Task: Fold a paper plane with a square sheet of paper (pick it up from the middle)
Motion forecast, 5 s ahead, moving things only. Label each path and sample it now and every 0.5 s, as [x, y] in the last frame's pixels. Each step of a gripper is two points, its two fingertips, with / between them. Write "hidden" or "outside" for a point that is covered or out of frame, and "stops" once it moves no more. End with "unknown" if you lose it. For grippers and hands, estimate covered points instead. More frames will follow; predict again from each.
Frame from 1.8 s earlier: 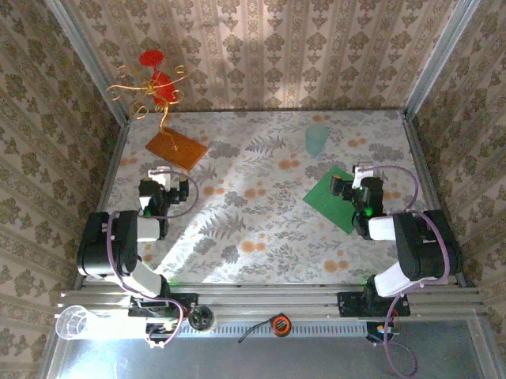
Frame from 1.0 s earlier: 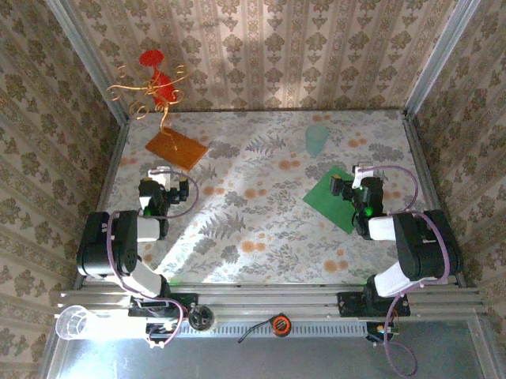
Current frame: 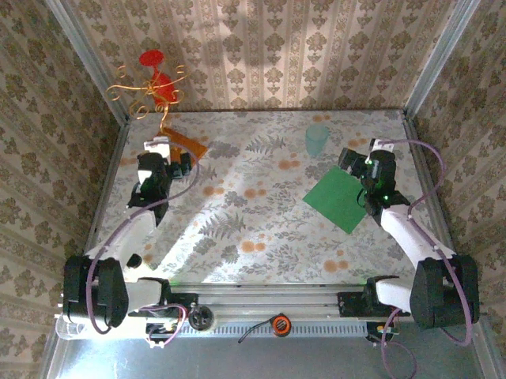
green square paper sheet: [342, 199] [342, 199] [332, 200] [307, 201] [283, 203] [269, 204] [262, 206] stops
robot's left gripper: [152, 154]/[182, 152] [193, 175]/[217, 171] [211, 182]/[235, 177] [212, 184]/[235, 178] [217, 187]/[240, 180] [234, 195]/[258, 192] [237, 200]/[262, 199] [245, 201]/[271, 205] [248, 204]/[274, 210] stops
robot's right gripper: [351, 150]/[379, 158] [333, 186]/[347, 193] [313, 199]/[326, 204] [260, 210]/[270, 211] [276, 191]/[287, 194] [285, 203]/[297, 207] [276, 201]/[290, 208] [300, 188]/[322, 199] [301, 192]/[323, 202] stops

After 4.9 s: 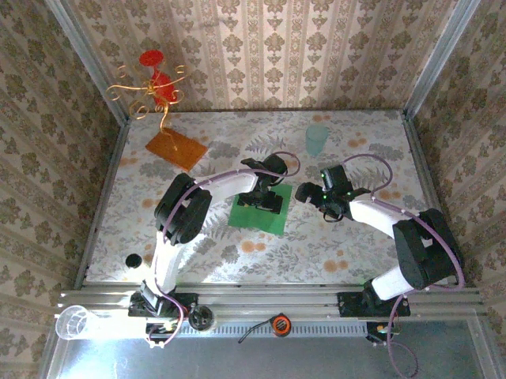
green square paper sheet: [260, 207] [263, 198] [265, 188] [265, 192] [265, 198] [263, 203] [262, 203] stops
robot's left gripper: [248, 205]/[272, 211] [248, 204]/[262, 207] [256, 189]/[266, 189] [269, 193]/[277, 191] [259, 202]/[266, 198] [256, 206]/[262, 204] [256, 207]/[262, 204] [244, 207]/[258, 204] [247, 207]/[261, 206] [246, 208]/[254, 208] [246, 208]/[255, 209]
robot's right gripper: [302, 194]/[324, 205] [302, 189]/[324, 200] [307, 181]/[328, 192] [308, 180]/[328, 192] [288, 198]/[300, 204] [272, 199]/[273, 200] [270, 206]/[271, 206] [270, 206]/[271, 206] [268, 206]/[270, 207] [276, 196]/[280, 198] [284, 195]/[288, 197]

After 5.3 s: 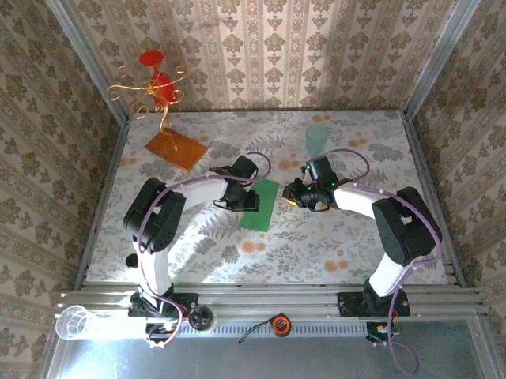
robot's left gripper: [246, 209]/[255, 209] [246, 209]/[255, 209] [246, 209]/[255, 210] [246, 209]/[255, 210] [246, 208]/[256, 209] [245, 190]/[254, 190] [261, 204]/[261, 204] [255, 207]/[256, 207] [231, 205]/[231, 204] [261, 202]/[261, 202] [238, 198]/[238, 198]
robot's right gripper: [284, 195]/[288, 197] [284, 195]/[288, 197] [277, 202]/[279, 203] [268, 205]/[269, 206] [268, 207]/[269, 208] stops

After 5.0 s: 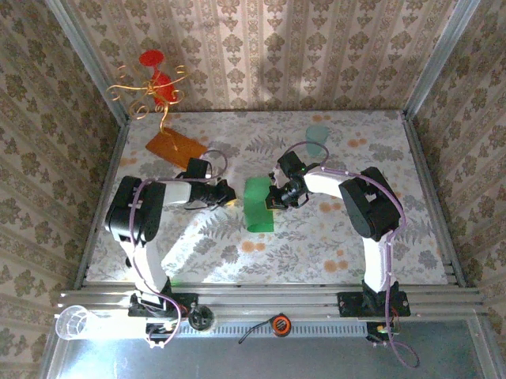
robot's left gripper: [237, 198]/[238, 198] [263, 196]/[263, 196] [241, 190]/[241, 190] [255, 187]/[255, 186] [244, 185]/[244, 185] [250, 176]/[250, 176] [249, 182]/[250, 182] [243, 177]/[244, 177] [255, 198]/[256, 198] [257, 210]/[257, 210] [243, 214]/[244, 213]

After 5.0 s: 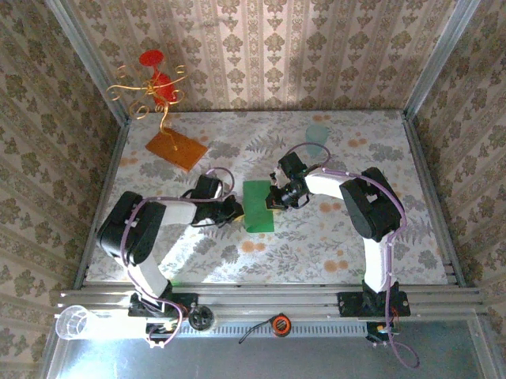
robot's left gripper: [244, 214]/[244, 213] [256, 214]/[256, 214] [238, 219]/[239, 219] [257, 220]/[257, 220] [246, 229]/[246, 229] [240, 221]/[240, 221] [248, 197]/[250, 196] stops
robot's right gripper: [271, 211]/[272, 211] [271, 211]/[272, 211] [271, 211]/[272, 211] [271, 211]/[272, 211] [271, 211]/[272, 211] [270, 209]/[270, 209] [271, 210]/[275, 211] [283, 213]/[292, 216] [282, 214]/[290, 217] [279, 226]/[288, 229] [277, 230]/[284, 233]

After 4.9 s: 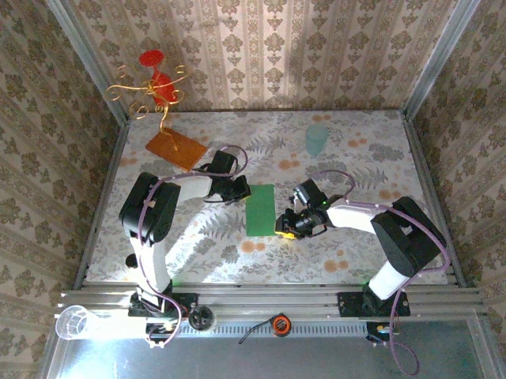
robot's right gripper: [277, 230]/[284, 233] [278, 229]/[285, 232] [277, 229]/[283, 232] [274, 231]/[279, 233] [272, 232]/[278, 233] [271, 230]/[276, 232] [268, 225]/[273, 227] [265, 220]/[273, 223] [264, 215]/[273, 222] [262, 209]/[270, 217] [264, 211]/[271, 218]

